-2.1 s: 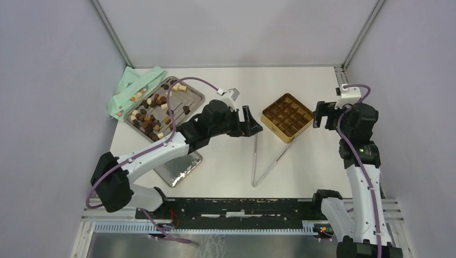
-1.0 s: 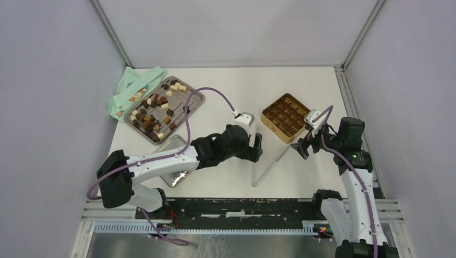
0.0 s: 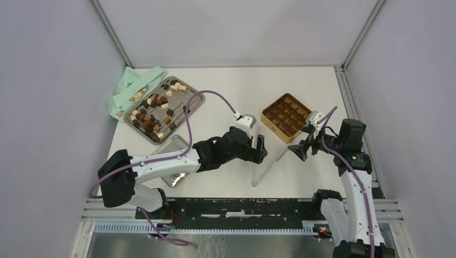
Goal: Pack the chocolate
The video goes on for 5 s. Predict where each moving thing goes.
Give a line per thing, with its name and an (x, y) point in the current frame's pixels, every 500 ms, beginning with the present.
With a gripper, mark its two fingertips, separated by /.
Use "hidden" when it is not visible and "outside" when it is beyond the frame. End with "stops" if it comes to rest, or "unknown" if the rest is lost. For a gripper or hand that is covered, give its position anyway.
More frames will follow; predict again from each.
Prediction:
white-handled metal tongs: (266, 158) (266, 158) (266, 158) (266, 158) (264, 158) (261, 150) (261, 117) (266, 99) (272, 96) (275, 95) (283, 92)
robot's left gripper: (248, 146)/(266, 152) (248, 146)/(266, 152) (245, 148)/(262, 153) (251, 150)/(260, 153) (253, 153)/(253, 153) (249, 146)/(249, 146) (249, 109)/(249, 109) (264, 101)/(264, 101) (271, 97)/(271, 97) (275, 97)/(275, 97) (254, 92)/(260, 93)
robot's right gripper: (288, 146)/(300, 129) (288, 147)/(300, 130) (291, 144)/(304, 128) (291, 147)/(304, 131) (291, 147)/(304, 131) (289, 139)/(301, 118) (288, 130)/(298, 107) (277, 123)/(280, 108) (268, 120)/(268, 108) (266, 110)/(266, 110) (274, 99)/(274, 99)

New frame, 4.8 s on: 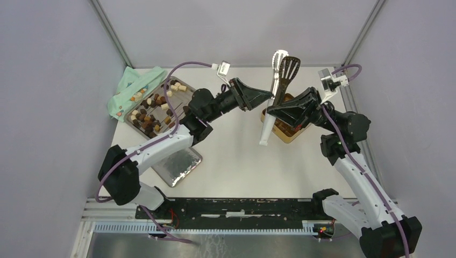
white-handled metal tongs: (277, 95) (283, 89) (282, 86) (282, 84) (283, 84) (283, 83) (283, 83) (280, 85) (275, 83) (277, 83) (282, 85)
robot's left gripper: (268, 91)/(272, 92) (251, 98)/(252, 100) (269, 109)/(272, 108) (281, 109)/(284, 108) (283, 107)/(285, 105) (284, 107)/(286, 104) (285, 106)/(286, 102) (284, 108)/(284, 105) (275, 103)/(276, 101) (279, 103)/(281, 102) (284, 106)/(286, 106)
robot's right gripper: (268, 106)/(268, 106) (275, 91)/(275, 91) (274, 87)/(274, 87) (274, 87)/(274, 87) (275, 86)/(275, 86) (275, 87)/(275, 87) (275, 87)/(275, 87) (274, 90)/(276, 87) (282, 93)/(291, 82) (275, 98)/(279, 93) (274, 85)/(277, 84)

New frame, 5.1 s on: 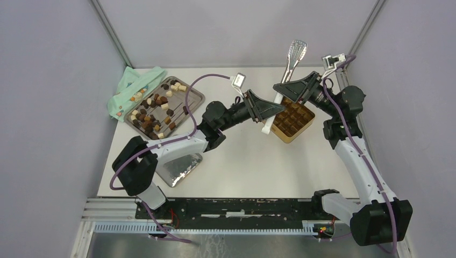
white-handled metal tongs: (283, 86) (283, 87) (284, 88) (283, 88) (281, 88) (277, 89) (271, 94) (259, 130) (264, 154) (264, 158) (264, 158)
robot's left gripper: (285, 107)/(286, 107) (285, 106)/(286, 107) (286, 109)/(288, 110) (287, 107)/(288, 108) (286, 106)/(287, 106) (277, 106)/(279, 105) (267, 103)/(270, 102) (264, 103)/(264, 103) (248, 118)/(250, 118) (217, 126)/(233, 123) (207, 127)/(223, 124)
robot's right gripper: (274, 84)/(276, 84) (275, 87)/(276, 86) (275, 87)/(276, 86) (275, 87)/(275, 87) (274, 87)/(276, 86) (285, 93)/(292, 82) (293, 95)/(303, 86) (289, 105)/(298, 98) (277, 133)/(284, 115) (269, 158)/(265, 148) (263, 157)/(261, 149)

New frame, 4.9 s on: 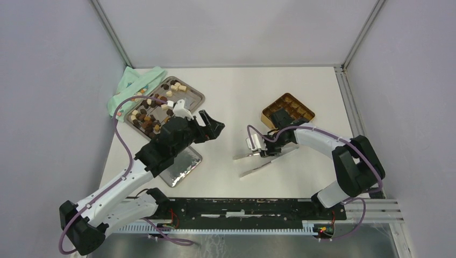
white-handled metal tongs: (264, 158) (263, 154) (263, 131) (281, 87) (286, 82) (285, 85) (285, 86) (286, 89) (287, 95) stops
robot's left gripper: (207, 127)/(223, 124) (207, 125)/(222, 124) (220, 115)/(231, 121) (246, 99)/(254, 107) (266, 106)/(274, 114) (286, 101)/(292, 107) (291, 99)/(294, 102) (292, 106)/(294, 107) (291, 105)/(293, 109) (293, 101)/(295, 105) (293, 100)/(295, 104)
robot's right gripper: (263, 156)/(261, 149) (261, 153)/(261, 153) (256, 124)/(256, 124) (277, 85)/(277, 85) (281, 80)/(281, 80) (280, 83)/(280, 83) (280, 83)/(280, 83) (283, 78)/(283, 79) stops

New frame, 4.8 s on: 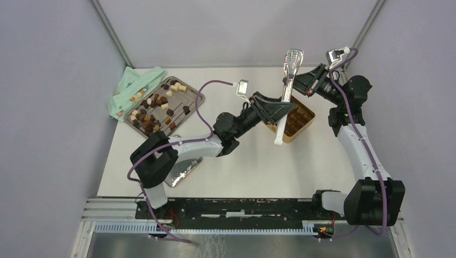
white-handled metal tongs: (287, 95) (282, 94) (278, 93) (271, 94) (254, 100) (247, 106) (263, 106) (275, 106) stops
robot's left gripper: (293, 101)/(295, 104) (293, 103)/(295, 107) (293, 107)/(294, 108) (275, 101)/(276, 102) (252, 109)/(255, 108) (248, 116)/(252, 115) (267, 117)/(269, 117) (276, 117)/(278, 117) stops
robot's right gripper: (284, 78)/(284, 78) (285, 77)/(285, 77) (285, 76)/(285, 77) (294, 82)/(296, 81) (294, 106)/(300, 102) (290, 114)/(297, 109) (272, 106)/(273, 104) (272, 97)/(272, 97) stops

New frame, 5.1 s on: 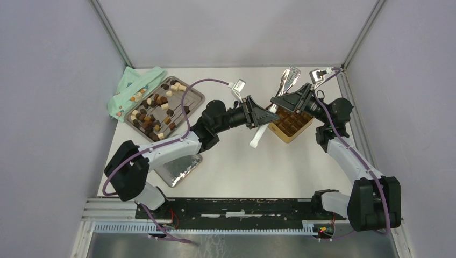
white-handled metal tongs: (275, 105) (275, 106) (273, 106) (268, 104) (254, 103) (225, 99) (186, 108) (174, 113) stops
robot's left gripper: (277, 118)/(280, 117) (277, 119)/(279, 118) (274, 117)/(276, 116) (269, 115)/(272, 114) (257, 112)/(259, 111) (229, 108)/(233, 105) (185, 108)/(190, 105) (175, 122)/(181, 121) (176, 122)/(182, 121) stops
robot's right gripper: (272, 98)/(272, 98) (272, 98)/(271, 99) (274, 100)/(274, 100) (282, 105)/(285, 99) (285, 113)/(290, 107) (285, 119)/(291, 111) (285, 126)/(294, 116) stops

